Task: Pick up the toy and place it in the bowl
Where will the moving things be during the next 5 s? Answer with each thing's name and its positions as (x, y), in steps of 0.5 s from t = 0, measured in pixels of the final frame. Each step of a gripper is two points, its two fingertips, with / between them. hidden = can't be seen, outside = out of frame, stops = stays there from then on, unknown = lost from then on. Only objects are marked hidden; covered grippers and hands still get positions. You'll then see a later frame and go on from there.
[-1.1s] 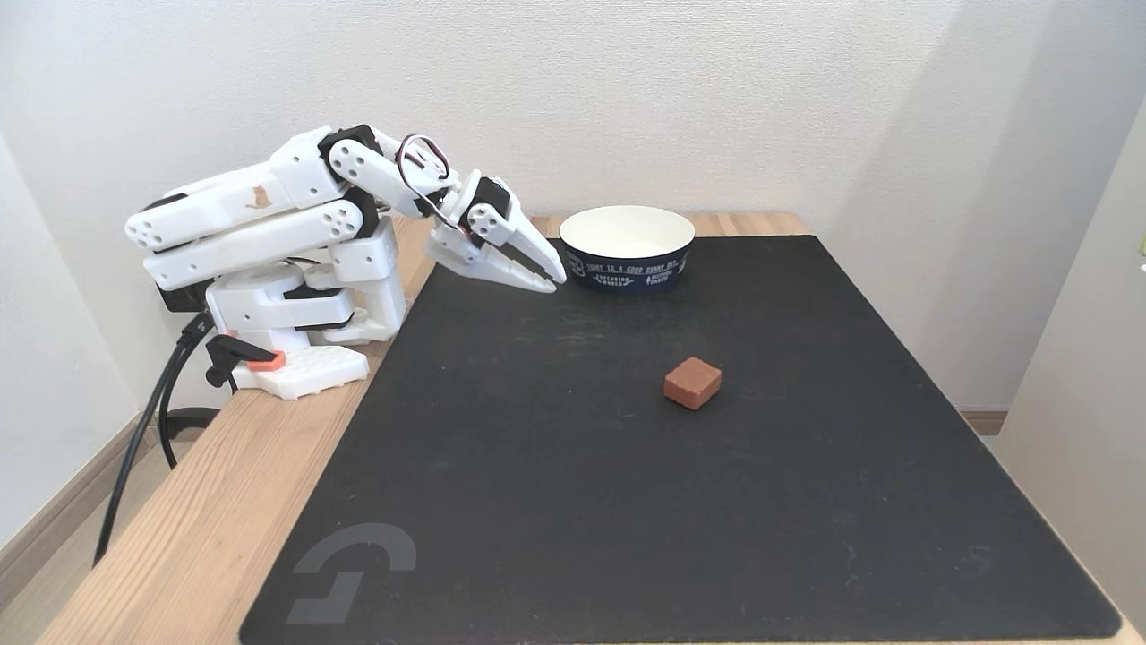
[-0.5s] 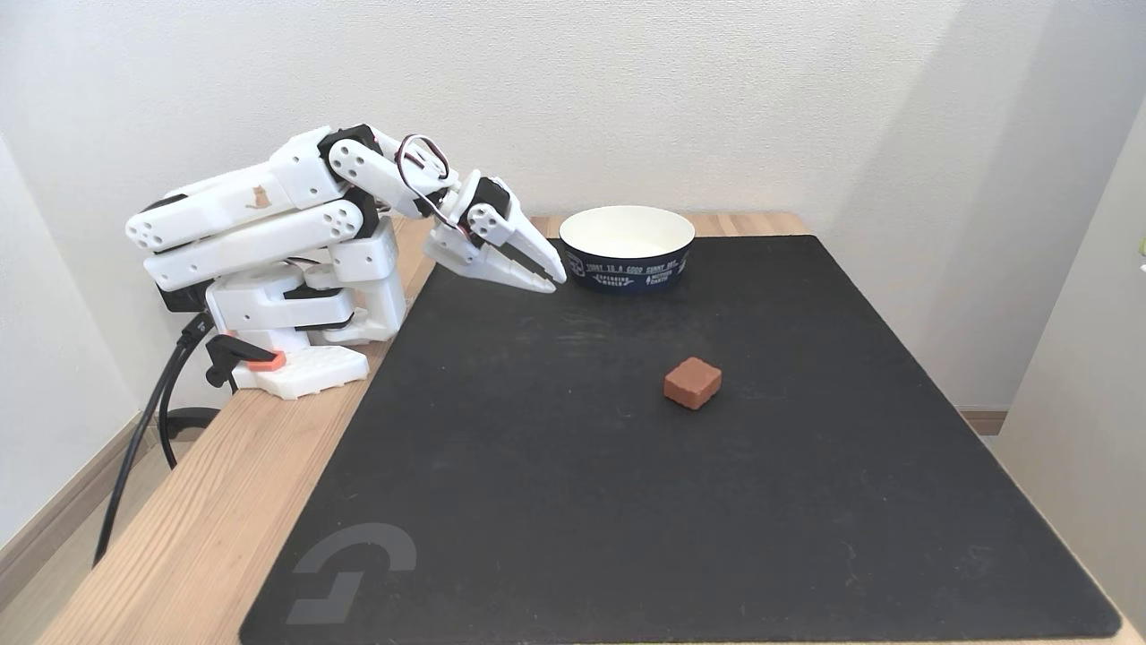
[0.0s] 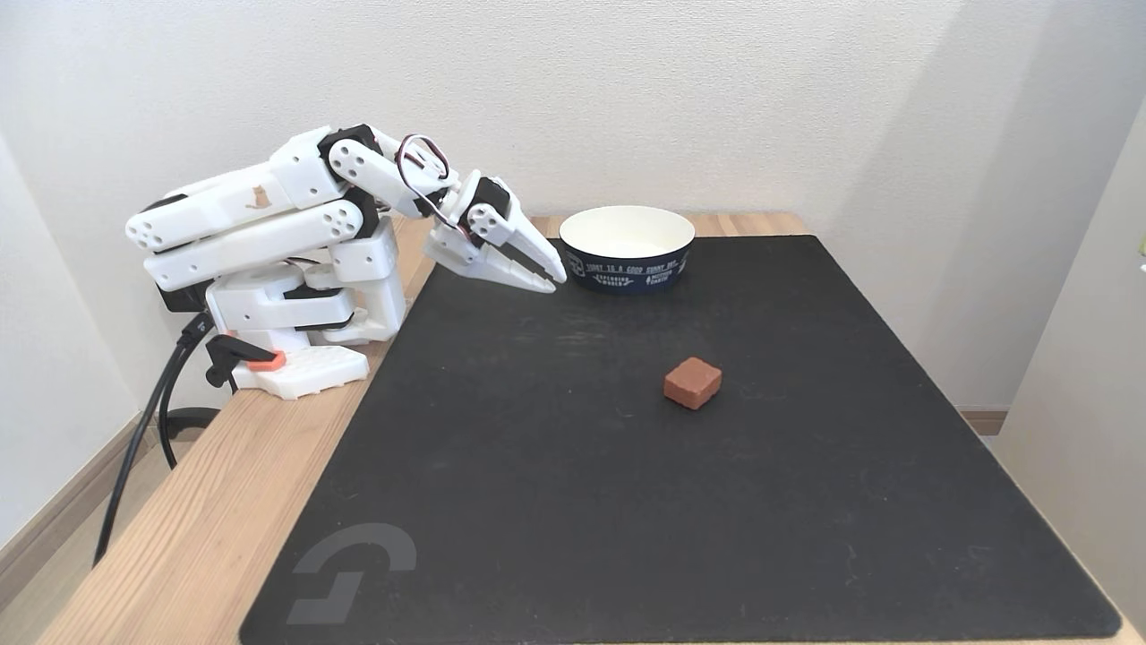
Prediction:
brown toy block: (693, 382) (693, 382) (693, 382) (693, 382) (693, 382) (692, 382) (681, 359) (656, 244) (641, 191) (640, 228) (639, 251)
white robot gripper: (553, 288)/(564, 279) (564, 287)/(598, 265) (574, 286)/(633, 251) (607, 314)/(695, 296) (651, 357)/(755, 372) (659, 380)/(749, 405) (660, 361)/(704, 374) (640, 255)/(679, 248) (628, 201)/(661, 183) (628, 223)/(653, 212) (610, 249)/(626, 241)

